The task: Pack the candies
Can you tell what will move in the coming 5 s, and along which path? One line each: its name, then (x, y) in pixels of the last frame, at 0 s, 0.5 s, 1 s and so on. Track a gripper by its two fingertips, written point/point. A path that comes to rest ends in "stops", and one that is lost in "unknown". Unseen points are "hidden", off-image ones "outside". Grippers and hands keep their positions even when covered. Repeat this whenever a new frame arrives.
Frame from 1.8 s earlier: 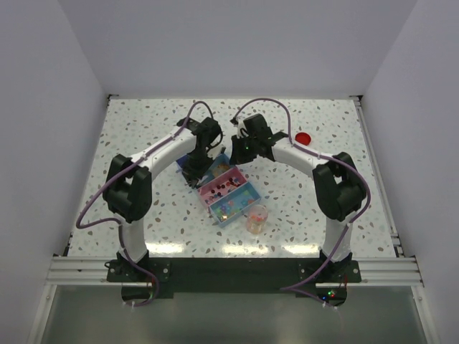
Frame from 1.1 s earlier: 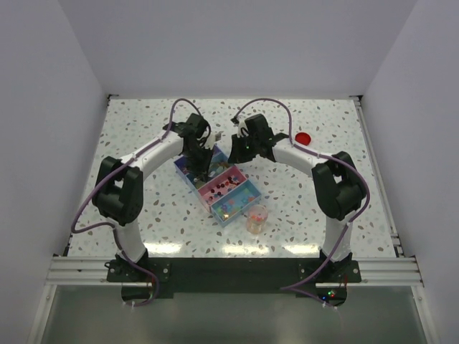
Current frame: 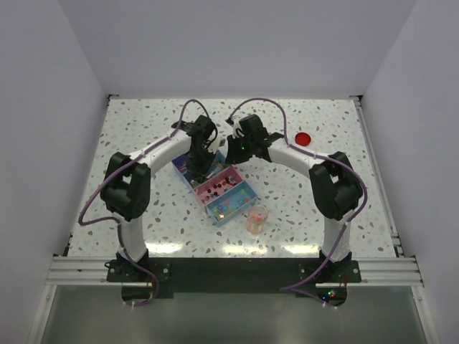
metal scoop: (204, 174) (209, 172) (208, 171) (208, 167) (208, 160) (218, 168) (228, 177) (241, 202) (245, 208) (249, 210) (245, 206)
robot's left gripper: (201, 181)/(203, 182) (203, 184)/(205, 184) (202, 181)/(204, 181) (201, 177)/(203, 178) (199, 169)/(201, 171) (196, 168)/(198, 170) (213, 181)/(214, 183) (222, 200)/(222, 203) (225, 204)/(225, 207) (228, 204)/(228, 207) (228, 203)/(228, 206)
robot's right gripper: (226, 163)/(226, 163) (226, 161)/(226, 161) (227, 161)/(227, 161) (227, 161)/(228, 161) (228, 163)/(230, 162) (241, 163)/(256, 159) (265, 163)/(283, 162) (270, 166)/(290, 166) (273, 171)/(292, 171) stops

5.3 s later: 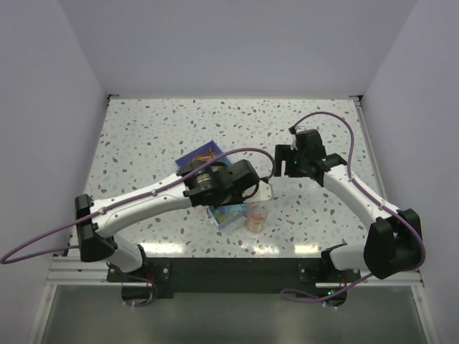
four-compartment candy tray: (217, 184) (217, 184) (217, 184) (217, 184) (217, 184) (217, 184) (217, 184) (217, 184) (211, 196) (186, 192) (166, 187)
metal scoop: (240, 199) (168, 150) (149, 168) (151, 167) (161, 151) hidden (151, 146) (155, 146) (163, 145) (157, 144) (158, 147)
robot's left gripper: (223, 190)/(223, 193) (158, 161)/(161, 162) (147, 180)/(149, 179) (148, 183)/(151, 182) (157, 156)/(165, 155) (171, 132)/(187, 137) (199, 149)/(210, 159) (207, 160)/(213, 166) (199, 178)/(199, 178) (165, 181)/(166, 181) (145, 179)/(145, 179)
robot's right gripper: (273, 171)/(292, 171) (271, 168)/(290, 168) (267, 170)/(285, 169) (266, 173)/(284, 172) stops

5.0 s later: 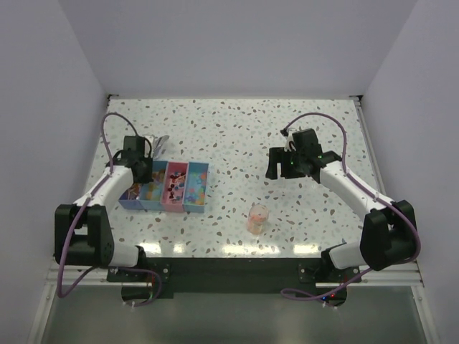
red jar lid: hidden hidden hidden (303, 138) (302, 143) (268, 149) (238, 157) (232, 163) (234, 165) (234, 165) (232, 151)
robot's left gripper: (144, 179)/(145, 179) (130, 173)/(146, 174) (148, 152)/(170, 158) (162, 154)/(184, 161) (169, 154)/(190, 160) (197, 143)/(215, 150) (214, 147)/(227, 153) (221, 155)/(226, 157) (223, 158)/(228, 161) (226, 160)/(226, 161) (218, 147)/(218, 147)
robot's right gripper: (267, 175)/(284, 173) (272, 156)/(291, 156) (302, 145)/(316, 149) (308, 138)/(316, 142) (311, 141)/(311, 141) (278, 145)/(278, 145) (243, 157)/(243, 157) (241, 161)/(241, 161) (242, 163)/(242, 163) (240, 163)/(244, 162) (244, 137)/(259, 138)

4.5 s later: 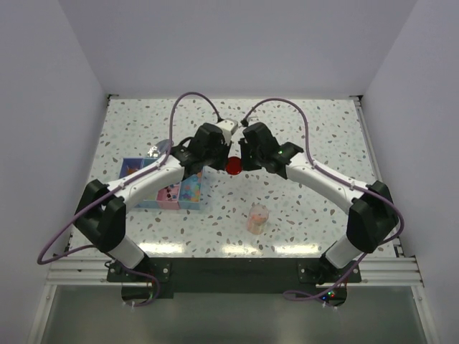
red jar lid: (234, 166) (232, 151) (230, 139) (230, 134) (229, 132) (228, 132) (226, 133) (226, 137) (247, 155) (263, 193) (262, 210)
robot's left gripper: (226, 160)/(227, 161) (217, 147)/(217, 147) (228, 137)/(228, 137) (228, 134)/(228, 134) (228, 133)/(228, 133) (227, 132)/(227, 132) (226, 133)/(226, 133) (226, 137)/(226, 135) (210, 141)/(224, 145) (201, 185)/(220, 199) (185, 177)/(208, 188)
robot's right gripper: (241, 163)/(243, 163) (242, 139)/(259, 139) (233, 130)/(239, 131) (234, 130)/(236, 127) (231, 130)/(229, 127) (229, 132)/(227, 129) (226, 134)/(226, 130) (225, 137)/(226, 134) (240, 149)/(249, 144) (255, 195)/(269, 187) (253, 213)/(267, 202)

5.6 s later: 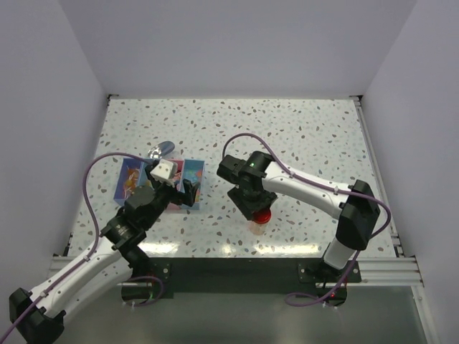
robot's left gripper: (174, 172)/(198, 182) (177, 173)/(201, 183) (178, 172)/(201, 182) (178, 172)/(202, 183) (180, 173)/(203, 184) (181, 173)/(204, 184) (181, 173)/(204, 184) (181, 173)/(204, 185) (200, 181)/(219, 197) (226, 207)/(237, 230) (237, 205)/(247, 229)
robot's right gripper: (253, 217)/(267, 206) (253, 217)/(267, 206) (250, 212)/(265, 202) (250, 212)/(264, 202) (250, 212)/(264, 202) (250, 213)/(264, 201) (251, 213)/(264, 202) (247, 216)/(269, 200) (266, 200)/(284, 195) (264, 203)/(274, 202) (266, 208)/(267, 208)

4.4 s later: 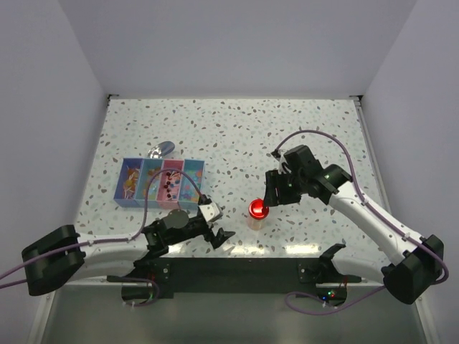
robot's left gripper: (223, 208)/(235, 231) (235, 205)/(245, 230) (246, 202)/(256, 226) (249, 206)/(257, 227) (250, 209)/(257, 225) (250, 208)/(257, 224) (247, 206)/(252, 223) (250, 206)/(253, 224) stops
robot's right gripper: (263, 204)/(275, 202) (266, 208)/(268, 208) (265, 206)/(266, 206) (262, 200)/(271, 198) (258, 199)/(274, 196) (252, 206)/(270, 197) (257, 209)/(271, 190) (254, 212)/(262, 189) (254, 218)/(260, 194) stops

